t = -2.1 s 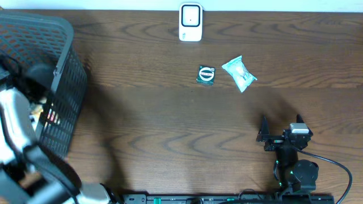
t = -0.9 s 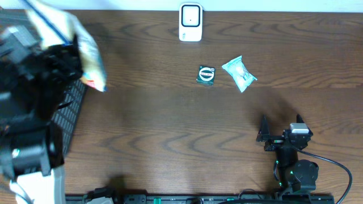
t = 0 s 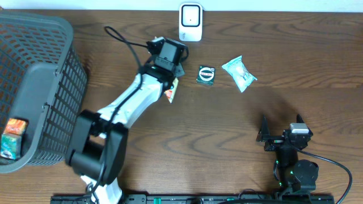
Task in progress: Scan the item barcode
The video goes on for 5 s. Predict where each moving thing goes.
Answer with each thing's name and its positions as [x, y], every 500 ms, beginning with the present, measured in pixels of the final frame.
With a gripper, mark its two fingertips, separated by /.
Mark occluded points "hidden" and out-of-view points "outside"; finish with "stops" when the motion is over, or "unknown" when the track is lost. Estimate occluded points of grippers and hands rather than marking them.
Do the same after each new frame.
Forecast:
yellow and white snack bag: [165, 75] [170, 75] [173, 74] [177, 73] [181, 73] [183, 74] [183, 74] [184, 73] [184, 73] [186, 75] [185, 77]
robot's left gripper: [167, 65]/[169, 64] [172, 66]/[177, 63] [175, 64]/[189, 58] [174, 54]/[175, 54] [177, 72]/[178, 71] [180, 55]/[181, 55] [182, 52]/[183, 52] [183, 64]/[183, 64] [178, 57]/[179, 57] [182, 87]/[183, 87] [191, 71]/[192, 71]

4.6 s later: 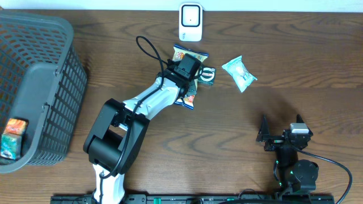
robot's left gripper: [183, 89]/[184, 88] [192, 60]/[193, 60] [188, 65]/[189, 65] [185, 65]/[191, 64] [144, 36]/[169, 33] outside/[21, 57] outside/[7, 113] outside/[12, 136] [3, 153]/[16, 132] [10, 150]/[22, 130] [11, 149]/[15, 143]

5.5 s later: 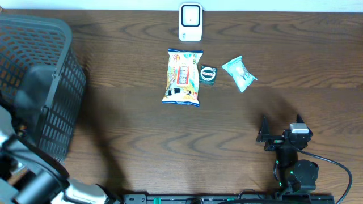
small teal tissue pack: hidden hidden [22, 26] [107, 22] hidden hidden hidden [146, 67] stops
robot's left gripper: [4, 144]/[5, 142] outside [33, 30]/[34, 28] [133, 36]/[136, 36] [142, 61]/[144, 62] [137, 60]/[154, 68] [96, 20]/[122, 22] outside/[21, 60] [2, 117]/[19, 102] [10, 137]/[25, 121] [8, 135]/[22, 119]

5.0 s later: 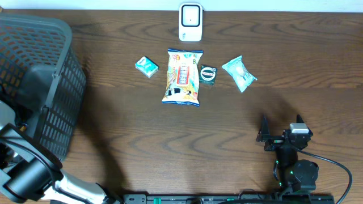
small orange tissue pack: hidden hidden hidden hidden [58, 22] [137, 43] hidden hidden hidden hidden [146, 80]
robot's left gripper: [8, 135]/[22, 119] [16, 130]/[17, 129] [4, 123]/[5, 122] outside [57, 26]/[58, 25] [142, 47]/[143, 47] [146, 74]/[147, 74] [146, 78]/[147, 79] [154, 73]/[155, 73] [145, 77]/[152, 78] [134, 62]/[152, 63]

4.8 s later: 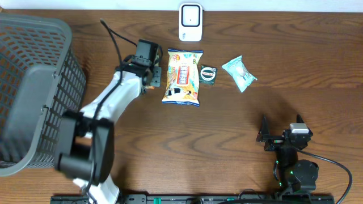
robot's left gripper: [140, 71]/[154, 73] [112, 69]/[145, 70] [103, 97]/[137, 100] stops
robot's right gripper: [264, 115]/[295, 115] [264, 115]/[295, 115] [264, 115]/[295, 115] [264, 115]/[295, 115] [264, 115]/[295, 115] [264, 114]/[296, 114] [260, 125]/[296, 109] [299, 136]/[348, 124] [281, 39]/[328, 26] [252, 48]/[282, 35] [233, 58]/[254, 50]

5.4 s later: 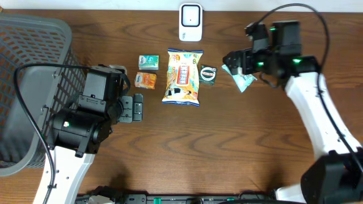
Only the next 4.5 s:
light blue wipes packet: [239, 74] hidden hidden [236, 73] [234, 74] [231, 74] [230, 75] [235, 79] [240, 84] [244, 87]
robot's right gripper: [223, 59]/[248, 55] [228, 73]/[252, 67] [229, 81]/[248, 73] [232, 79]/[248, 70] [234, 77]/[243, 72] [238, 77]/[238, 77] [222, 71]/[223, 71] [229, 80]/[229, 80] [247, 85]/[252, 90] [254, 80]/[263, 87]

